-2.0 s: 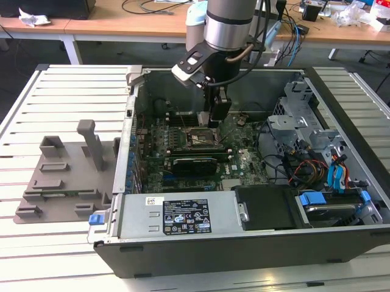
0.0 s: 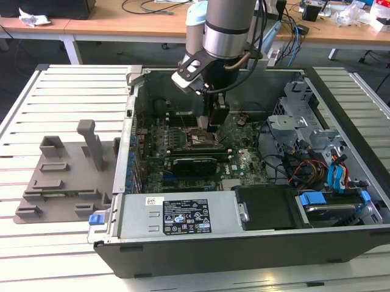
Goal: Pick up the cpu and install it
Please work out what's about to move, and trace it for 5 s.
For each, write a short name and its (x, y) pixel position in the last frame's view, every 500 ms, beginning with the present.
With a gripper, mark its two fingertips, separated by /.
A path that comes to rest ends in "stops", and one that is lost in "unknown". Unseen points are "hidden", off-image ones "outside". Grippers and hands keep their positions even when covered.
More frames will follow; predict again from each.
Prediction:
silver square CPU: (206, 123) (206, 124) (206, 124) (205, 125) (205, 125) (204, 127) (203, 128) (203, 130) (202, 132) stops
gripper: (211, 131)/(207, 118) (211, 132)/(207, 119) (211, 132)/(207, 120) (210, 133)/(207, 120) (210, 134)/(207, 121) (209, 135)/(206, 122) (208, 136)/(205, 123) (207, 138)/(204, 125) (206, 140)/(203, 127) (204, 143)/(202, 130) (203, 144)/(201, 131)

